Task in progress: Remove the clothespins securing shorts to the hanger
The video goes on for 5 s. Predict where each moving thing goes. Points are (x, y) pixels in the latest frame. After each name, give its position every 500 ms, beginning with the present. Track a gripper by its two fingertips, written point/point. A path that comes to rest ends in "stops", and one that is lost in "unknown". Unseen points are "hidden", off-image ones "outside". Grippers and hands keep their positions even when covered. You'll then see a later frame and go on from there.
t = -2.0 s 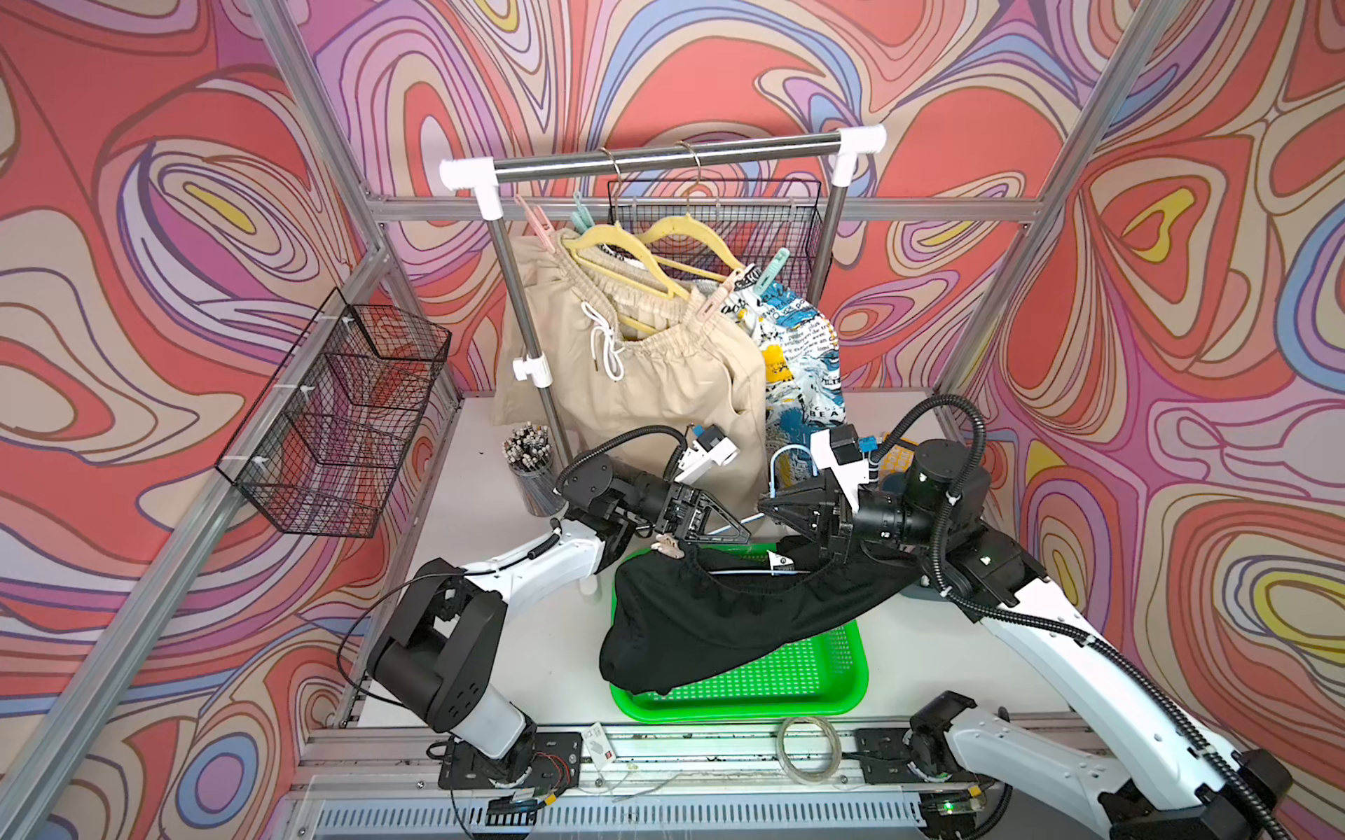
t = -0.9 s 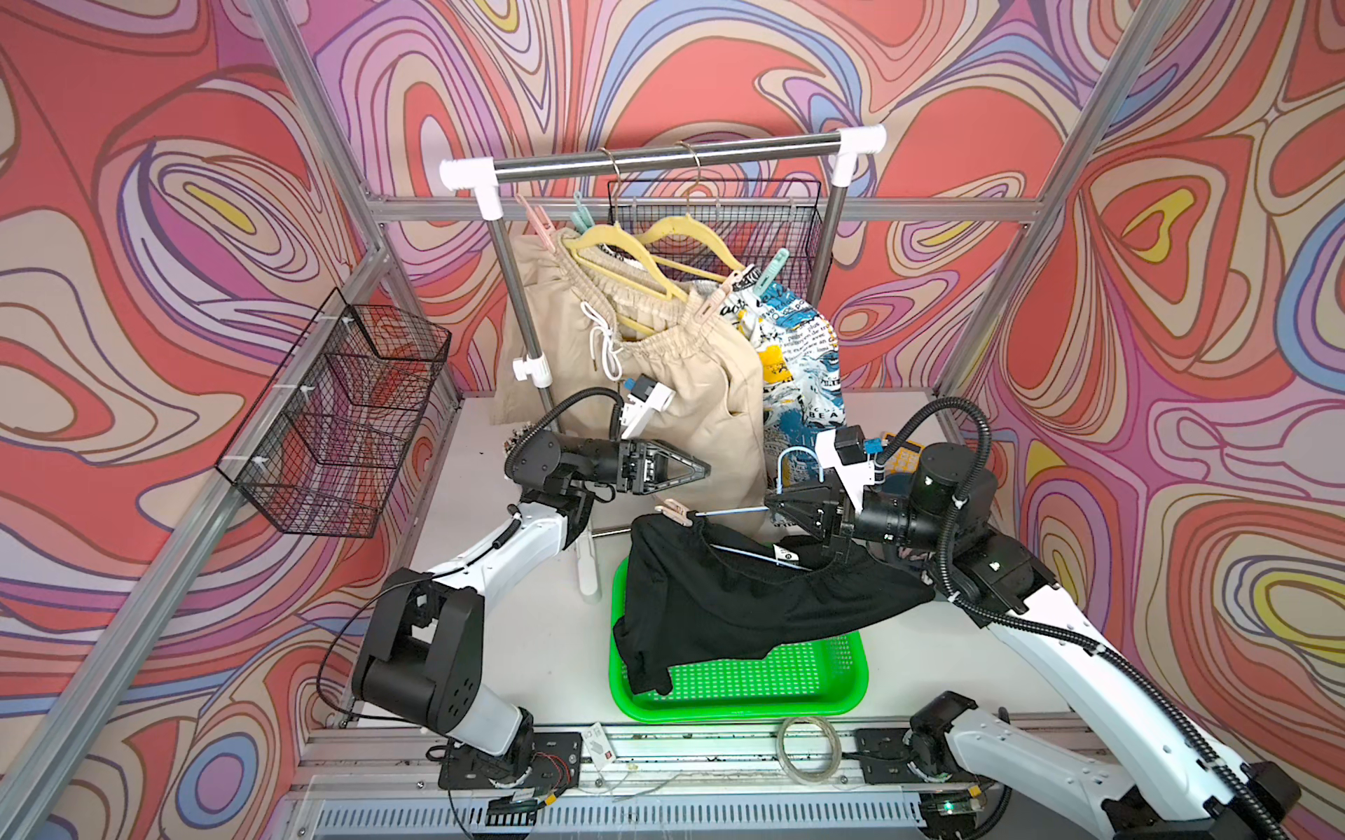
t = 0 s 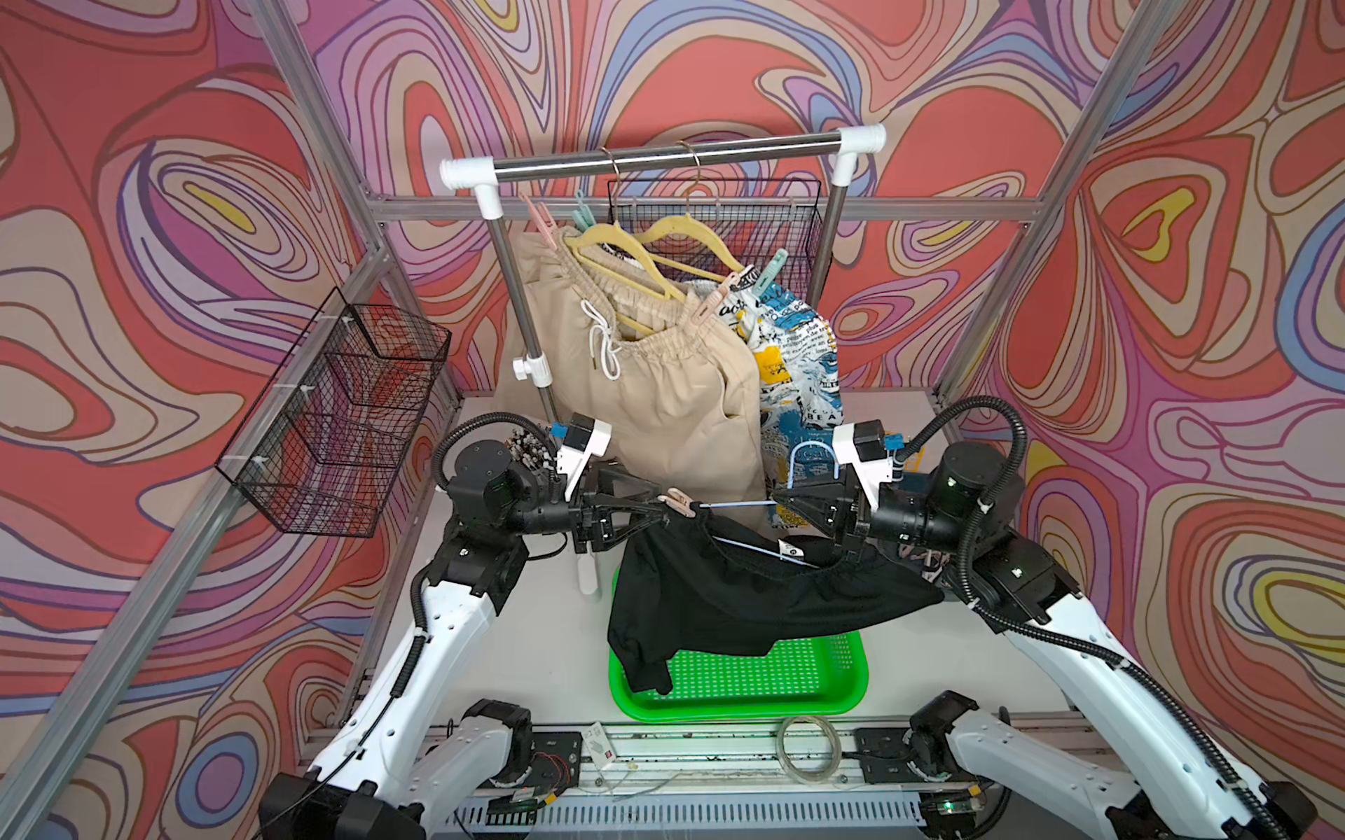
robot's left gripper: (659, 491)/(661, 514) (661, 484)/(664, 504) (665, 487)/(668, 504) (669, 492)/(671, 507) (672, 486)/(675, 500) (676, 489)/(678, 500) (679, 488)/(679, 490) (680, 490)/(680, 500) (681, 497)/(679, 517) (694, 475)/(690, 488) (694, 489)/(688, 505)

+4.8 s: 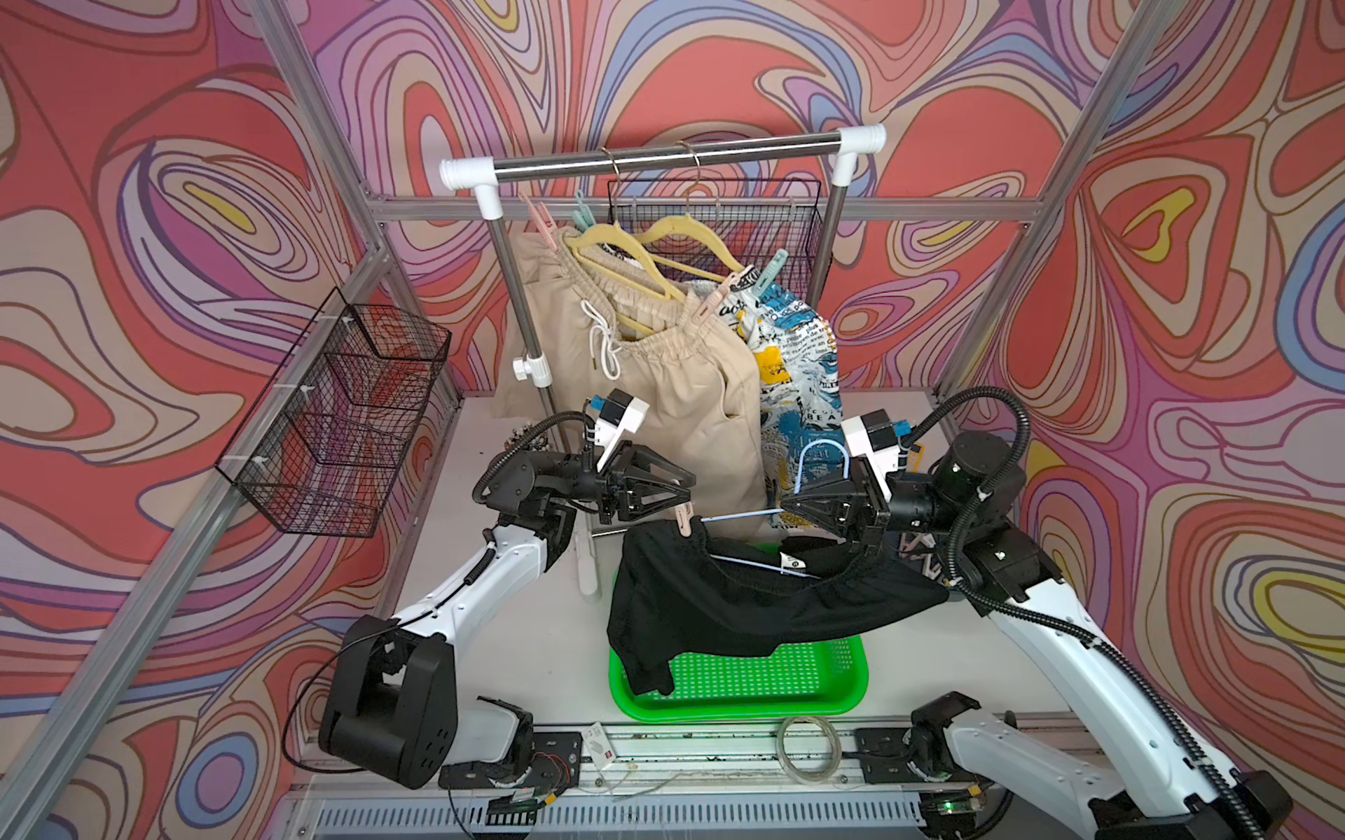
black shorts: (746, 594) (746, 594) (746, 594) (746, 594) (747, 595) (752, 601) (757, 607) (758, 609) (758, 614) (754, 631) (752, 639)
light blue wire hanger: (813, 529) (816, 529) (818, 529) (820, 528) (819, 528) (807, 534) (794, 540) (792, 542) (786, 551) (768, 585) (757, 603)
pale pink clothespin: (683, 508) (684, 507) (685, 505) (685, 502) (685, 496) (686, 478) (687, 460) (725, 474) (758, 486) (774, 492) (785, 494)
robot's left gripper: (694, 483)/(689, 497) (694, 492)/(689, 505) (693, 496)/(691, 503) (693, 498)/(692, 501) (690, 482)/(689, 486) (690, 454)/(689, 458) (693, 448)/(692, 452) (723, 466)/(722, 469) (765, 472)/(765, 477) (785, 482)/(785, 487) (789, 483)/(789, 487)
robot's right gripper: (782, 500)/(782, 500) (786, 499)/(786, 499) (786, 498)/(786, 498) (786, 497)/(786, 497) (792, 500)/(792, 500) (779, 506)/(779, 506) (767, 507)/(767, 507) (765, 505)/(765, 505) (758, 520)/(758, 520) (740, 561)/(740, 561) (737, 569)/(741, 567)

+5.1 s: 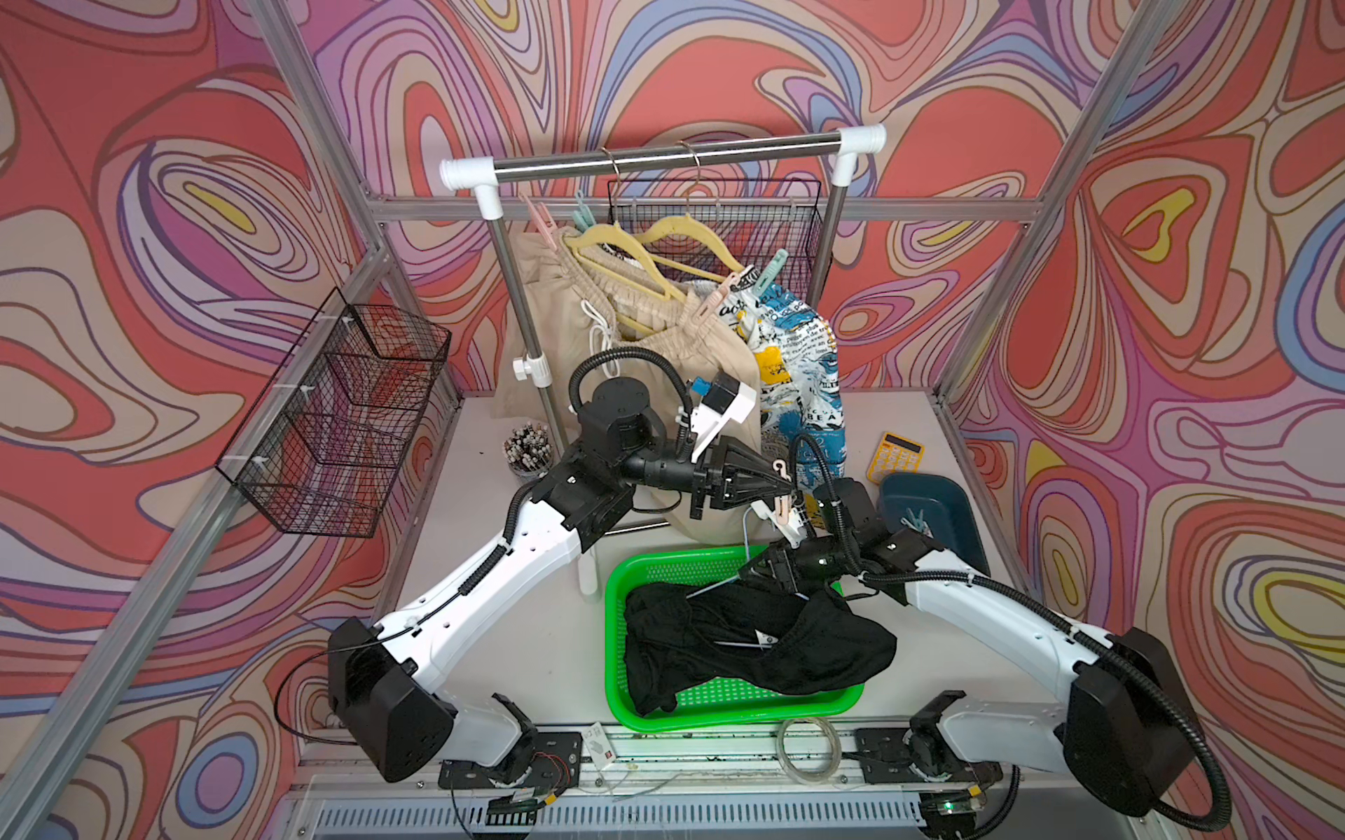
pale pink clothespin: (786, 493) (790, 489) (813, 487) (837, 485) (854, 483) (848, 480) (844, 478) (842, 476) (840, 475) (845, 471) (865, 470)
robot's left gripper: (789, 483)/(789, 487) (796, 480)/(796, 484) (838, 481)/(838, 485) (875, 495)/(875, 498) (863, 475)/(862, 478) (855, 473)/(854, 476) (851, 473)/(850, 476) (849, 470)/(848, 473) (850, 467)/(846, 473) (850, 467)/(838, 483) (831, 453)/(817, 476)
robot's right gripper: (740, 573)/(748, 568) (774, 556)/(793, 545) (863, 507)/(894, 503) (926, 500)/(958, 501) (811, 521)/(831, 510) (834, 512)/(847, 502) (831, 507)/(841, 500) (830, 504)/(838, 498) (835, 501)/(843, 495) (837, 495)/(841, 491) (865, 488)/(869, 486)

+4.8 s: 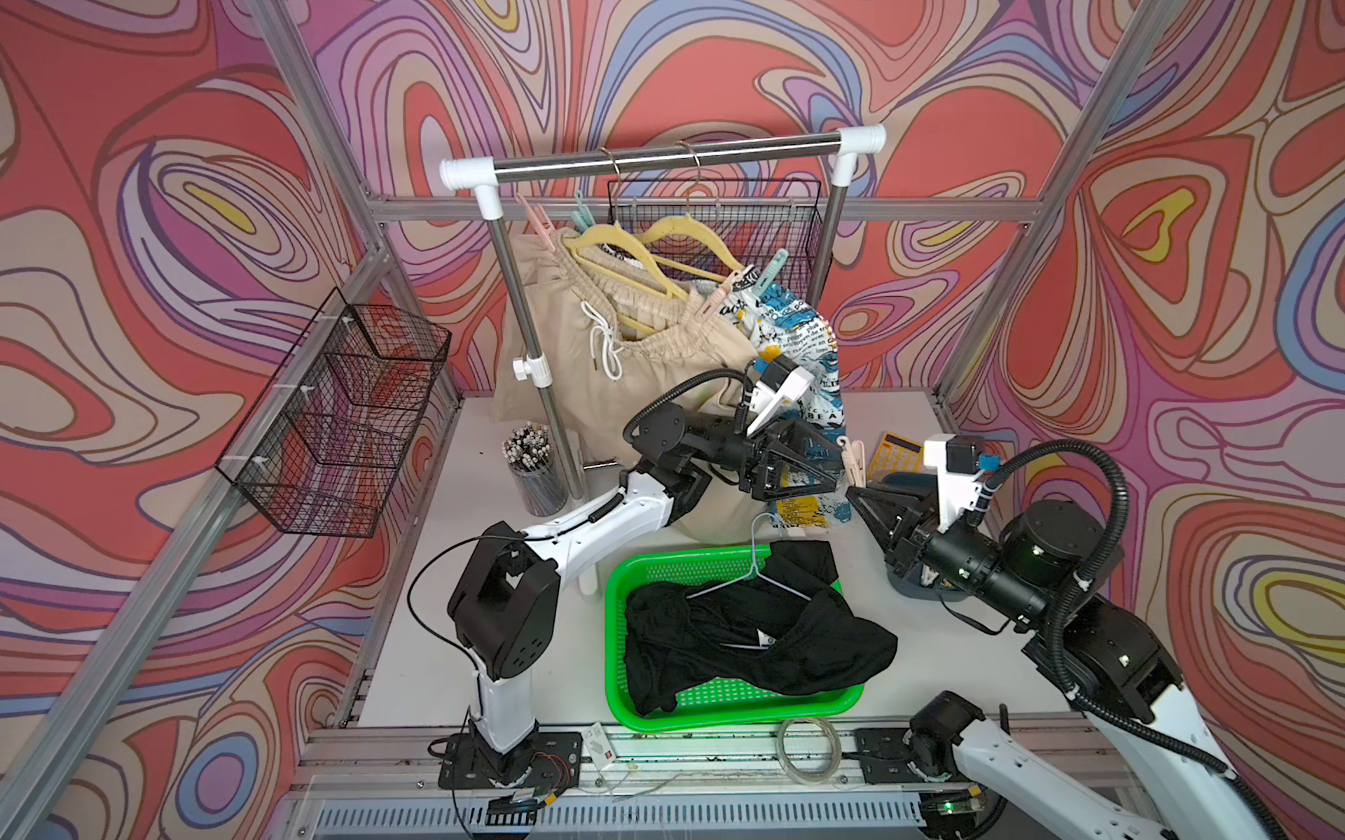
pale pink clothespin: (855, 466) (879, 474) (902, 483) (920, 494) (917, 518) (913, 536) stops
robot's left gripper: (849, 463)/(833, 485) (806, 448)/(799, 474) (771, 468)/(774, 505) (755, 488)/(759, 528) (752, 493)/(757, 532) (750, 496)/(756, 535) (740, 500)/(753, 532) (740, 554)/(759, 578) (735, 573)/(754, 594) (746, 586)/(750, 590) (748, 581)/(749, 582)
robot's right gripper: (849, 489)/(853, 486) (894, 483)/(900, 482) (891, 495)/(897, 496) (918, 527)/(923, 530) (914, 545)/(918, 549) (912, 542)/(926, 558) (927, 501)/(945, 518) (916, 494)/(934, 508) stops

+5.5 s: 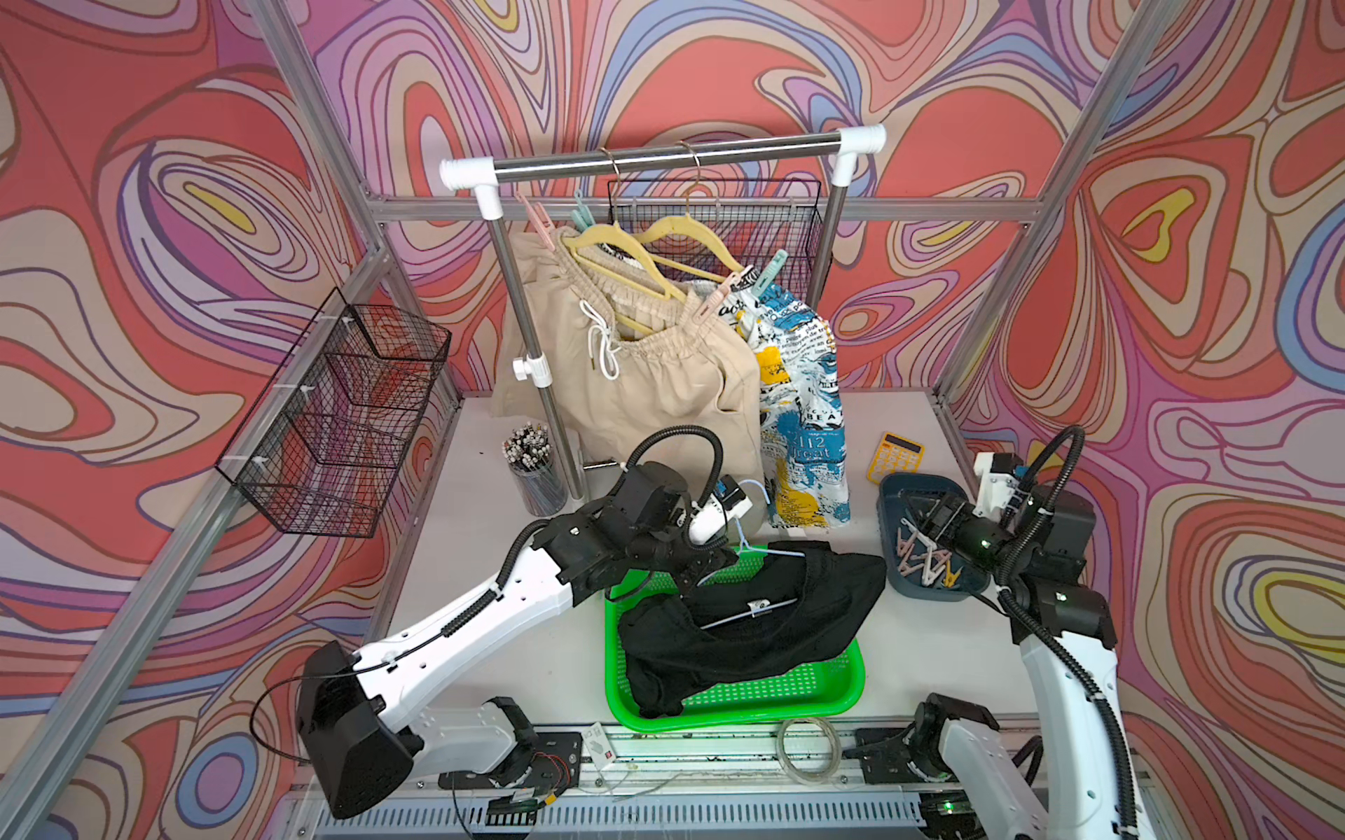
black shorts: (748, 624) (727, 596) (727, 592) (726, 591) (723, 590) (721, 590) (721, 590) (717, 590) stops
light blue wire hanger: (750, 573) (736, 529) (740, 523) (740, 518) (738, 514) (738, 512) (738, 512) (736, 510) (736, 508) (725, 510) (720, 507)
robot's left gripper: (733, 557)/(734, 558) (715, 516)/(716, 517) (720, 506)/(721, 507) (722, 502)/(723, 503) (719, 494)/(720, 496) (719, 493)/(720, 494) (720, 494)/(721, 495) (719, 496)/(720, 497) (715, 499)/(716, 500) (698, 503)/(699, 504) (693, 496)/(694, 497)
robot's right gripper: (904, 492)/(920, 502) (923, 465)/(945, 473) (905, 466)/(920, 473) (777, 472)/(800, 469) (760, 482)/(791, 476) (775, 494)/(804, 489) (778, 492)/(802, 489) (802, 489)/(802, 489) (835, 483)/(835, 483) (851, 485)/(851, 485) (845, 498)/(845, 498)

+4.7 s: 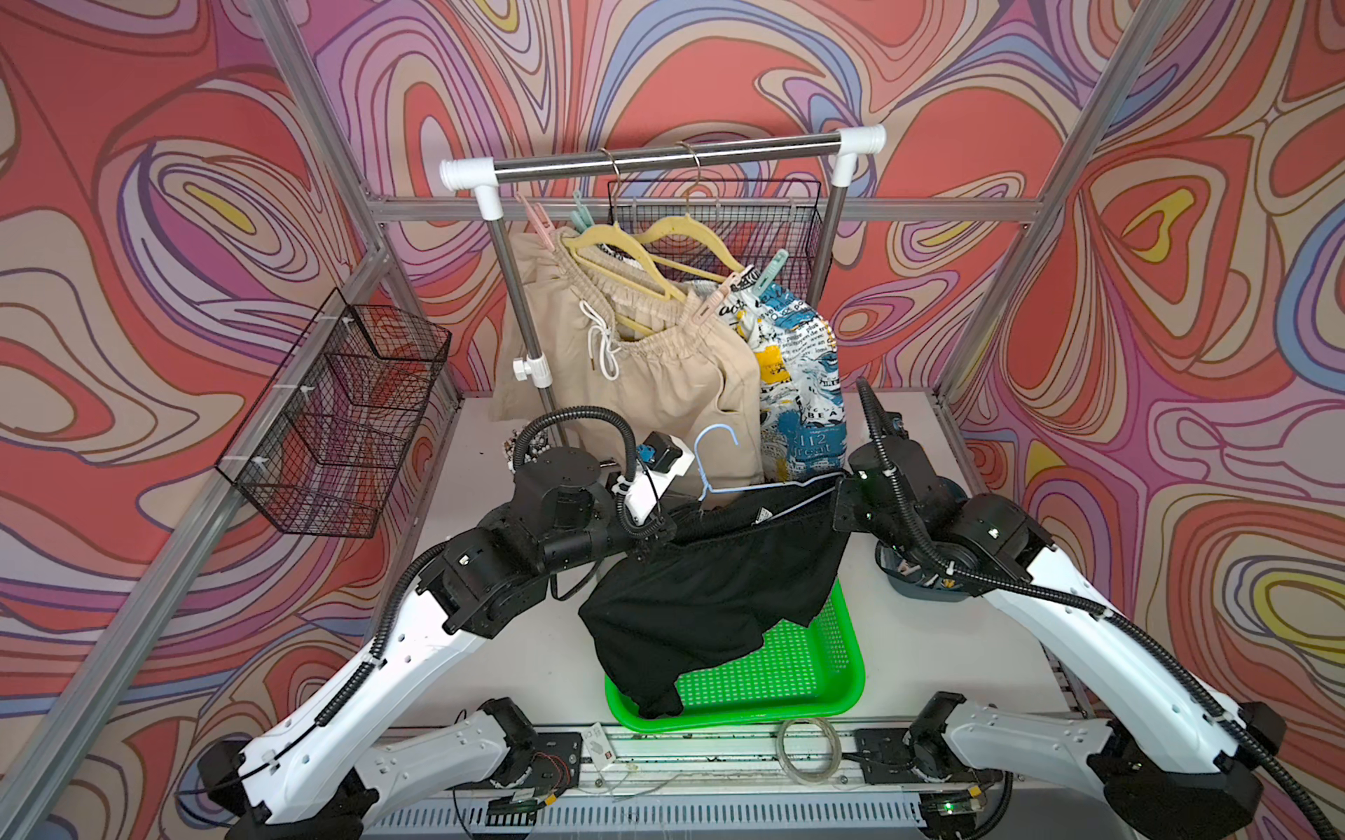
black shorts: (708, 588) (706, 586) (710, 586) (721, 592) (723, 603) (719, 621) (712, 631) (708, 637) (717, 631) stops
light blue wire hanger: (721, 508) (719, 506) (719, 504) (720, 489) (730, 462) (737, 425) (712, 416) (676, 407) (602, 394) (531, 412) (541, 403)
robot's left gripper: (695, 501)/(696, 502) (692, 495)/(692, 496) (690, 493)/(691, 494) (680, 485)/(681, 486) (693, 474)/(694, 475) (708, 422)/(709, 423) (696, 415)/(697, 416) (638, 420)/(639, 421) (560, 410)/(562, 411) (483, 430)/(485, 430) (496, 412)/(498, 413)
robot's right gripper: (847, 487)/(847, 487) (849, 498)/(849, 498) (858, 502)/(858, 502) (865, 508)/(865, 508) (811, 517)/(811, 517) (793, 555)/(793, 555) (760, 581)/(760, 581) (737, 584)/(770, 580) (746, 527)/(784, 520) (781, 502)/(822, 499) (789, 505)/(831, 503)

